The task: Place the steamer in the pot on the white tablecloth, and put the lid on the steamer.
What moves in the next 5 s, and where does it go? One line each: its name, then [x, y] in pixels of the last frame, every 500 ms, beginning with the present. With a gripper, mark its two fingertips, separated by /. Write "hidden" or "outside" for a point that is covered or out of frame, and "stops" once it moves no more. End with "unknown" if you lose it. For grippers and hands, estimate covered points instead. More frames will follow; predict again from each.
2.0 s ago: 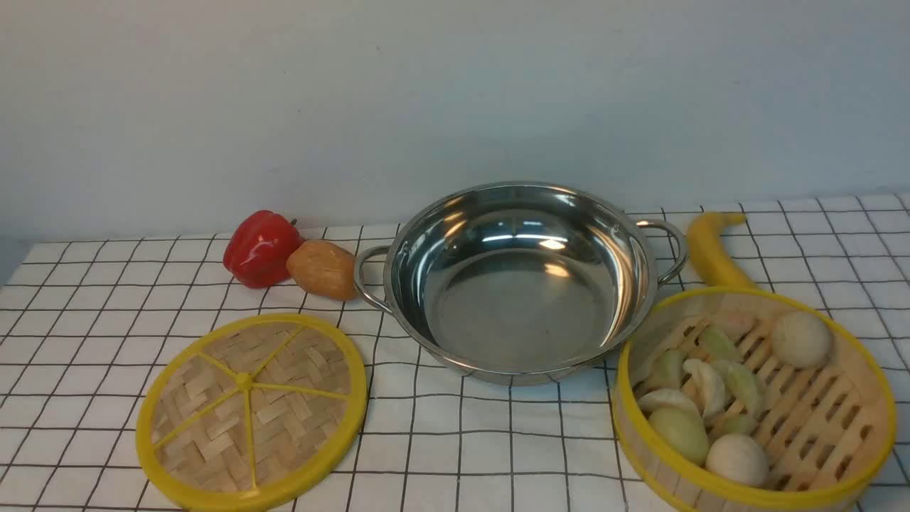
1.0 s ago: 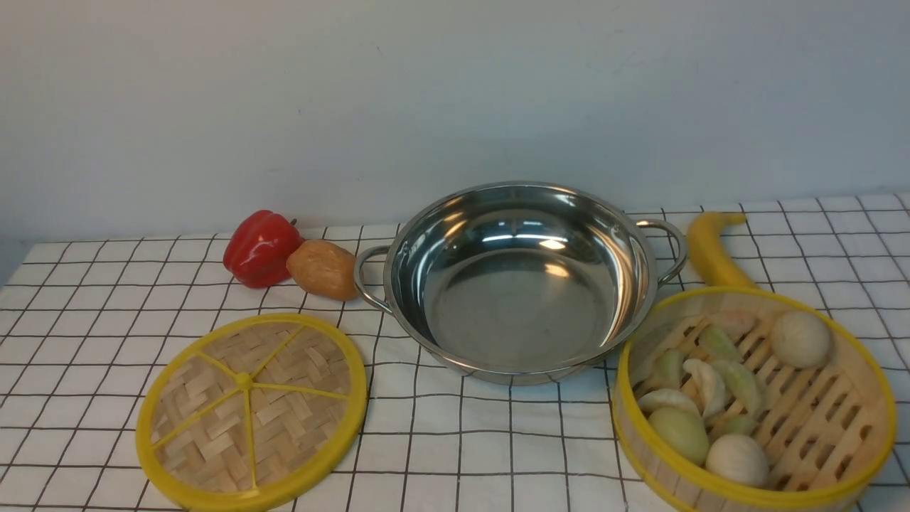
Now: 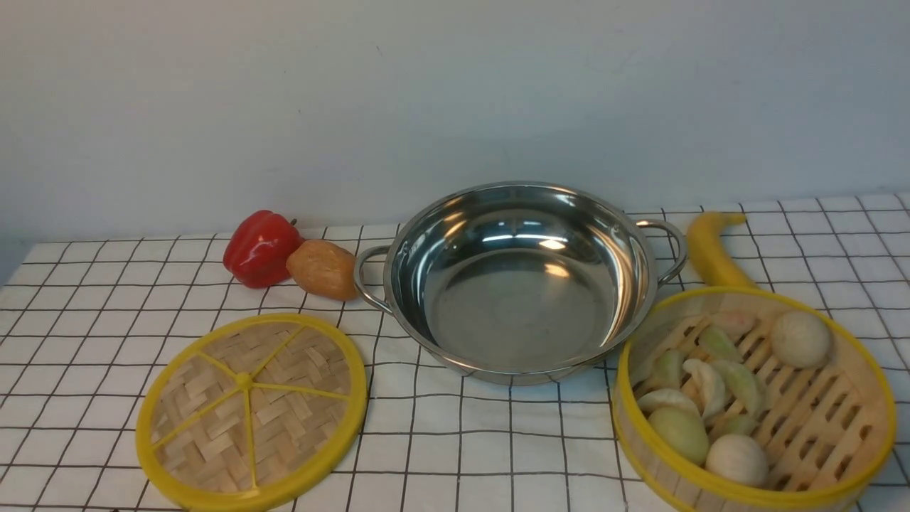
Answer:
robot's left gripper: outside [91, 508]/[105, 492] outside outside [125, 362]/[148, 362] outside [123, 353]/[125, 352] [245, 379]/[247, 379] [180, 383]/[183, 383] [172, 377]/[178, 377] [171, 377]/[179, 377]
robot's right gripper: outside outside outside outside [895, 333]/outside outside outside outside outside [884, 414]/outside [865, 408]/[898, 413]

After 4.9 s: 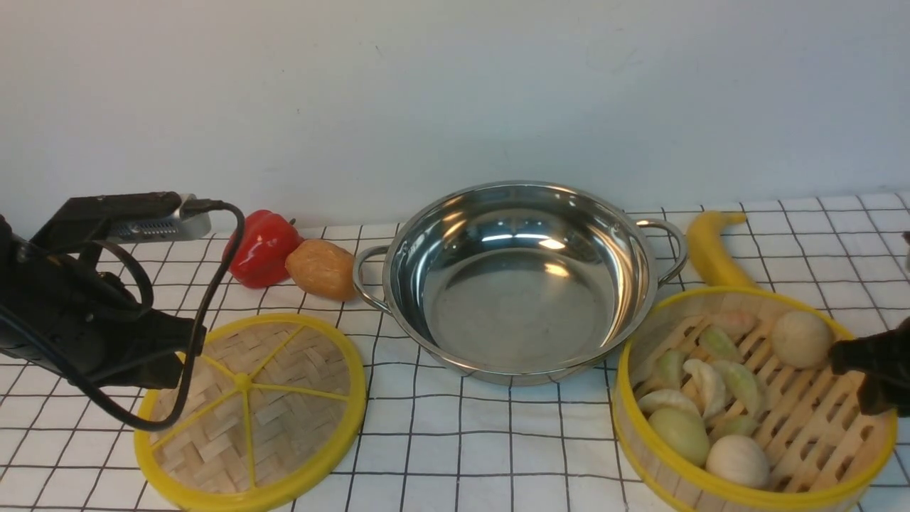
yellow-rimmed bamboo steamer with food: [754, 402] [771, 412] [783, 439] [795, 461] [801, 397] [735, 218] [574, 174] [518, 232] [521, 265] stops
robot's right gripper: [868, 402]/[901, 407] [891, 428]/outside outside outside outside [860, 201]/[870, 202] [658, 151]/[666, 151] [611, 214]/[618, 214] [607, 251]/[614, 252] stops

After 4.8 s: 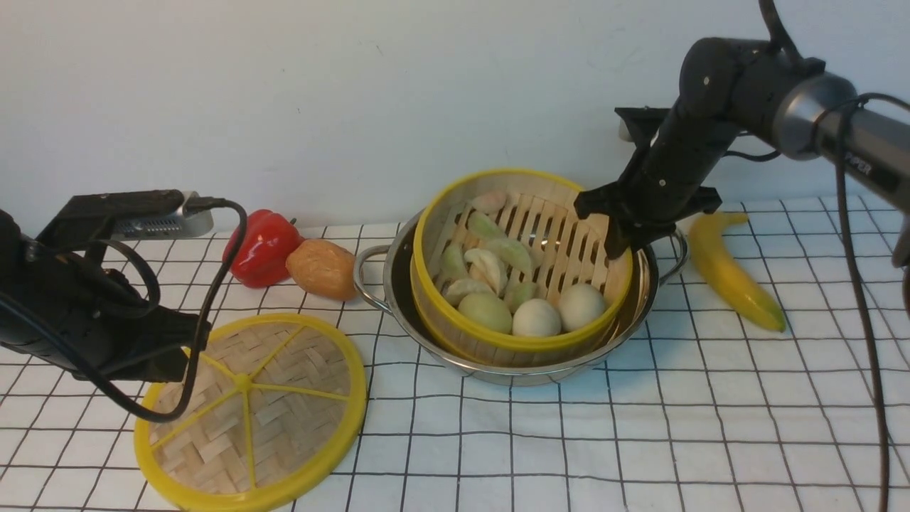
yellow-rimmed woven bamboo lid: [252, 412] [252, 412] [252, 412] [252, 412] [252, 412] [252, 412] [252, 412] [252, 412] [229, 402] [239, 330] [345, 244]
robot's left gripper: [173, 370]/[185, 370] [173, 370]/[185, 370] [173, 370]/[185, 370] [172, 370]/[186, 370] [173, 355]/[187, 355] [212, 375]/[232, 374] [227, 373]/[246, 371] [238, 380]/[257, 378] [243, 380]/[257, 379] [161, 296]/[178, 296] [405, 192]/[418, 197]
robot's right gripper: [609, 253]/[616, 253] [610, 253]/[618, 253] [593, 246]/[616, 249] [595, 227]/[622, 229] [654, 113]/[682, 112] outside outside outside outside outside outside

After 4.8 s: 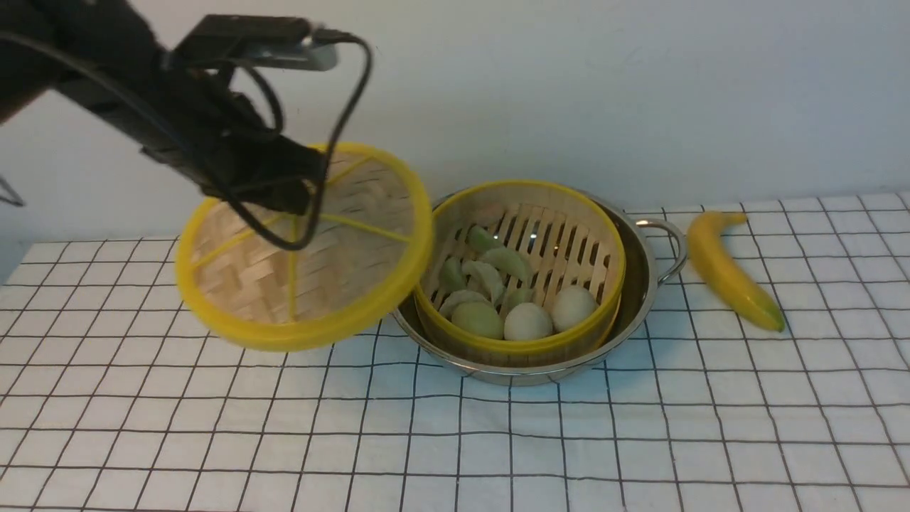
yellow-rimmed woven bamboo lid: [304, 246] [405, 242] [506, 238] [513, 253] [519, 260] stops
robot's left gripper: [290, 203]/[305, 206] [476, 197]/[489, 204] [502, 202]/[515, 209] [512, 221]/[524, 228] [521, 224]/[533, 231] [521, 226]/[533, 233] [522, 226]/[534, 233] [517, 225]/[539, 239] [484, 128]/[521, 151] outside [125, 95]/[125, 95]
robot's right gripper: outside outside outside outside outside [908, 31]/outside [905, 31]/outside [903, 31]/outside [902, 31]/outside [903, 33]/outside outside

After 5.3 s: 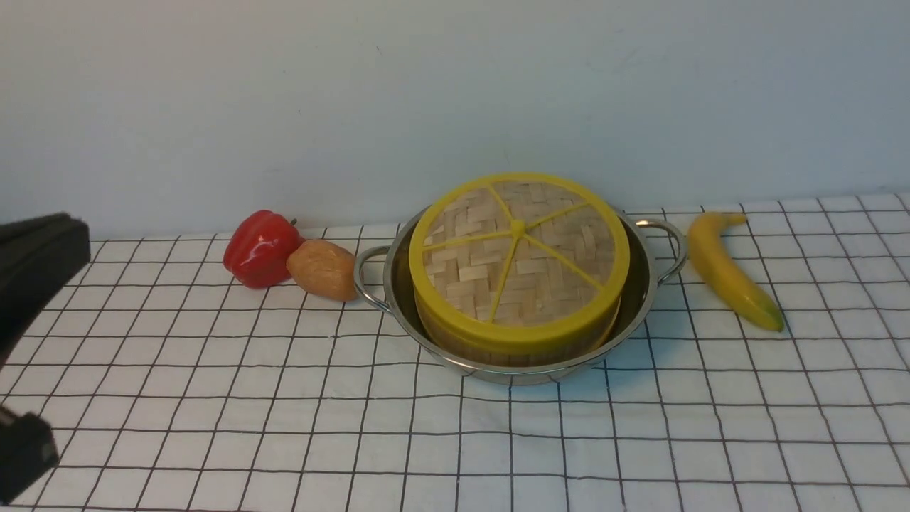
robot's left gripper: [79, 246]/[79, 246] [17, 357]/[18, 357] [14, 355]/[18, 357] outside outside outside outside outside stops

